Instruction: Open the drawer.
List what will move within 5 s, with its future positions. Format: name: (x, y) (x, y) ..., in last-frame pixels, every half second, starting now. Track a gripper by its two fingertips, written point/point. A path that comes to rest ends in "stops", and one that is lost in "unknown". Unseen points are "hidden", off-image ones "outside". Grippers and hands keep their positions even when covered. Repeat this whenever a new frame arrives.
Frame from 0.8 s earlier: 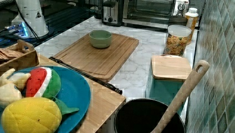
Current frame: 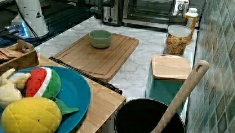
wooden drawer with black handle: (80, 83) (80, 83) (80, 83) (80, 83) (80, 83) (80, 83) (80, 83) (80, 83) (80, 83) (83, 81) (86, 79)
robot gripper: outside outside (94, 33)/(114, 28) (85, 44)/(105, 38) (75, 55)/(97, 48) (78, 66)/(98, 57) (80, 73)/(99, 65) (80, 76)/(101, 69) (81, 79)/(102, 74) (84, 78)/(105, 73) (86, 76)/(108, 71)

